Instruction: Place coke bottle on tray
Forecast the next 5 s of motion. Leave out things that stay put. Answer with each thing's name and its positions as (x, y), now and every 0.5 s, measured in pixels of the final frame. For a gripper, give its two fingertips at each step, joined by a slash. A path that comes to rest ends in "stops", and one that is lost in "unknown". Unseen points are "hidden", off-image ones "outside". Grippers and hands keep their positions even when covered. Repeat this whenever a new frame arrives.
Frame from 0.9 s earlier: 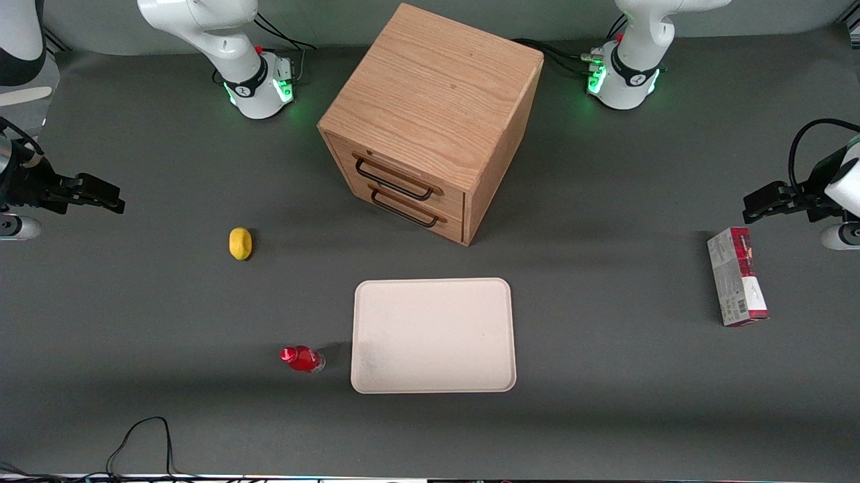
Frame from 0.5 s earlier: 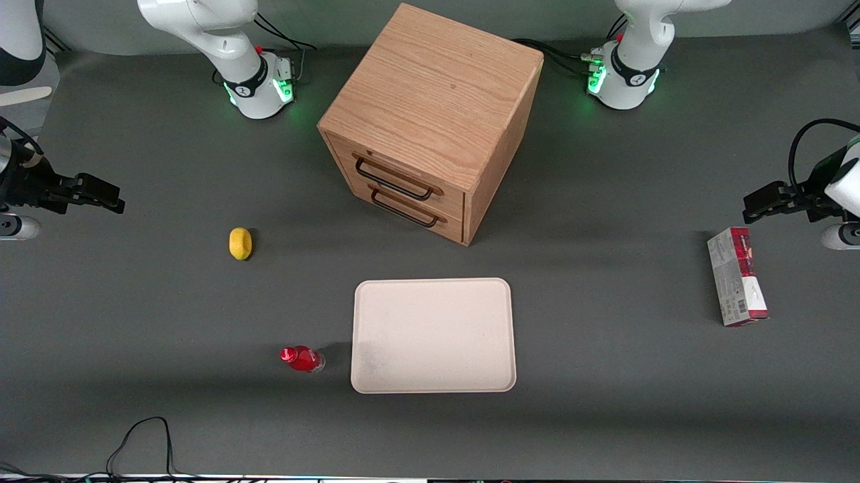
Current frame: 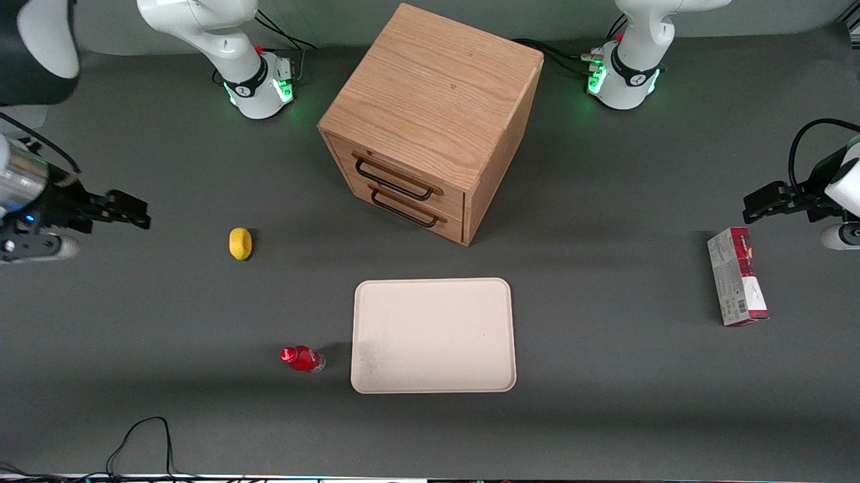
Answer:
red coke bottle: (302, 358) (302, 358) (302, 358) (302, 358) (302, 358) (302, 358) (302, 358) (297, 359) (262, 316) (281, 299) (321, 297)
gripper: (93, 228)/(146, 224) (189, 294)/(241, 285) (222, 325)/(272, 316) (256, 357)/(300, 349) (269, 359)/(311, 352) (268, 359)/(307, 353) (284, 358)/(298, 355) (281, 358)/(295, 356) (242, 317)/(259, 314) (213, 264)/(233, 259) (302, 268)/(320, 262)

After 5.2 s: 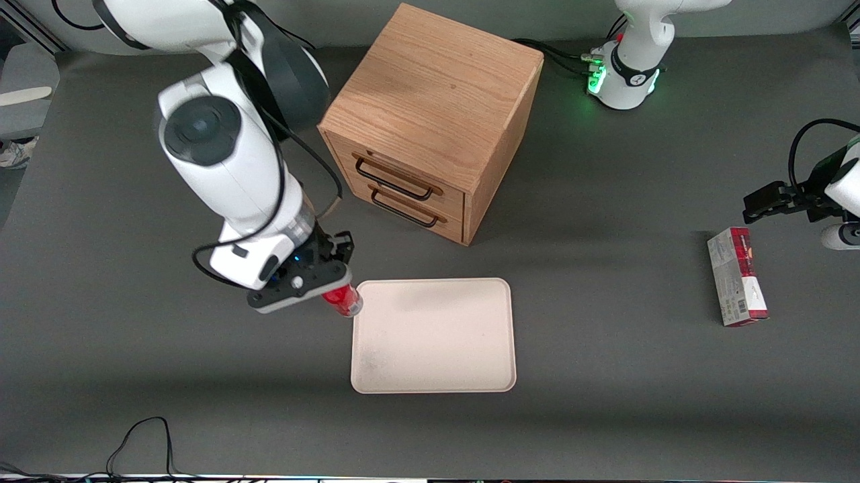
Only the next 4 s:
red coke bottle: (340, 297) (368, 337) (368, 346) stops
gripper: (318, 281)/(335, 275) (352, 332)/(367, 327) (355, 341)/(369, 337) (347, 345)/(377, 334) (307, 314)/(356, 300) (205, 284)/(260, 276) (118, 271)/(170, 267) (83, 236)/(135, 236) (68, 227)/(119, 227)

